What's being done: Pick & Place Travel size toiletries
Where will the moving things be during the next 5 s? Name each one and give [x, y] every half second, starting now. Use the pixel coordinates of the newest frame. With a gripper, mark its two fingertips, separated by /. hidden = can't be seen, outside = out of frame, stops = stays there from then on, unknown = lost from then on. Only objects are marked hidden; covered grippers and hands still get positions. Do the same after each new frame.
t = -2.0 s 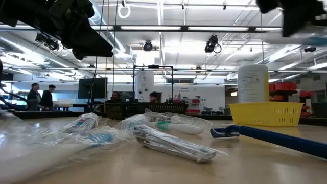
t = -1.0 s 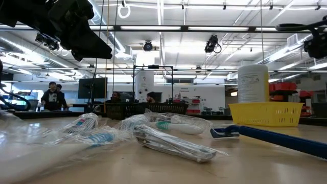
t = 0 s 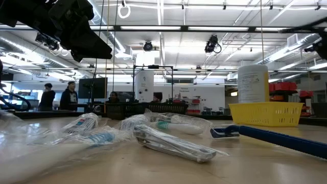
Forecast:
robot's left gripper: [112, 56]/[111, 51] [112, 56]/[111, 51] [112, 56]/[111, 51] [112, 56]/[111, 51] [113, 58]/[113, 53] [112, 62]/[112, 56] [113, 62]/[113, 55] [95, 87]/[98, 83] [90, 92]/[93, 87] [92, 89]/[95, 86] [92, 89]/[95, 86]
robot's right gripper: outside outside [287, 20]/[283, 31] [262, 40]/[256, 52] [244, 52]/[239, 67] [226, 65]/[221, 80] [187, 91]/[187, 93] [181, 98]/[182, 98] [179, 100]/[180, 100] [198, 87]/[197, 91] [262, 80]/[256, 92]

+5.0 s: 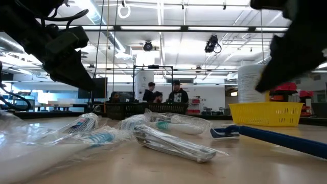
blue disposable razor: [274, 139] [274, 137] [261, 122] [214, 59] [169, 2] [144, 3] [129, 7] [126, 8] [125, 10] [122, 11] [120, 11]
wrapped green and white toothbrush: [167, 125] [166, 125] [162, 125] [155, 125] stops
robot's left gripper: [92, 89]/[95, 86] [94, 88]/[96, 85] [94, 88]/[96, 85] [105, 74]/[107, 70] [124, 24]/[121, 14] [127, 16]/[123, 3] [130, 14]/outside [135, 18]/[132, 3] [141, 20]/[140, 14] [141, 23]/[141, 21] [140, 31]/[140, 29]
robot's right gripper: [262, 80]/[256, 92] [256, 142]/[252, 140] [238, 138]/[238, 137] [193, 54]/[194, 55] outside outside outside outside outside [118, 1]/[119, 4] [119, 9]/[123, 16]

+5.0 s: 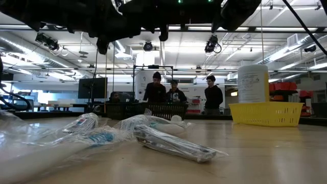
blue disposable razor: [120, 11] [123, 38] [127, 64] hidden hidden hidden hidden hidden hidden hidden hidden
robot's left gripper: [140, 31]/[140, 29] [134, 57]/[134, 56] [130, 77]/[131, 77] [130, 106]/[131, 106] [123, 113]/[125, 114] [123, 111]/[127, 111] [125, 80]/[127, 80] [121, 51]/[121, 48] [118, 58]/[118, 55] stops
robot's right gripper: [119, 9]/[123, 16] [145, 27]/[153, 34] [165, 31]/[171, 38] [167, 36]/[171, 41] [167, 37]/[172, 42] [168, 38]/[172, 42] [177, 48]/[183, 55] [183, 62]/[189, 71] [175, 90]/[176, 91] [177, 124]/[169, 118] [176, 127]/[171, 122]

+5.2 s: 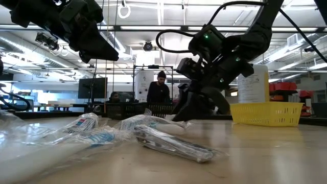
small white toiletry tube: [177, 121] [166, 101] [167, 95] hidden hidden hidden hidden hidden hidden hidden hidden
robot's right gripper: [172, 124]/[169, 121] [154, 97]/[155, 96] [153, 89]/[156, 89] [154, 106]/[158, 106] [147, 82]/[153, 84] [150, 80]/[154, 86] [154, 78]/[163, 87] [154, 79]/[162, 87] [153, 78]/[163, 88] [148, 95]/[159, 101] [147, 95]/[158, 100]

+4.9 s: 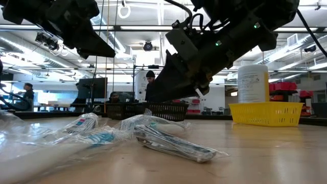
small plastic-wrapped toiletry: hidden hidden hidden hidden hidden [324, 137] [275, 106] [241, 73] [257, 92] hidden hidden
robot's right gripper: [147, 95]/[158, 101] [156, 74]/[166, 79] [180, 82]/[184, 90] outside outside outside outside [246, 74]/[247, 74] [263, 95]/[267, 94] [267, 113]/[271, 112] [264, 115]/[270, 114]

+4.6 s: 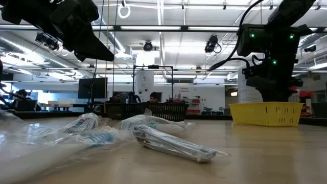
wrapped green and white toothbrush: [155, 125] [155, 125] [155, 125] [155, 125] [155, 125] [155, 125] [154, 126] [155, 113] [227, 53] [287, 54] hidden
robot's right gripper: [268, 115]/[272, 114] [262, 113]/[269, 111] [242, 92]/[250, 93] [203, 63]/[206, 71] [172, 85]/[179, 95] [140, 98]/[153, 107] [143, 126]/[155, 129] [144, 120]/[146, 120] [196, 61]/[197, 63] [320, 51]/[322, 52] outside

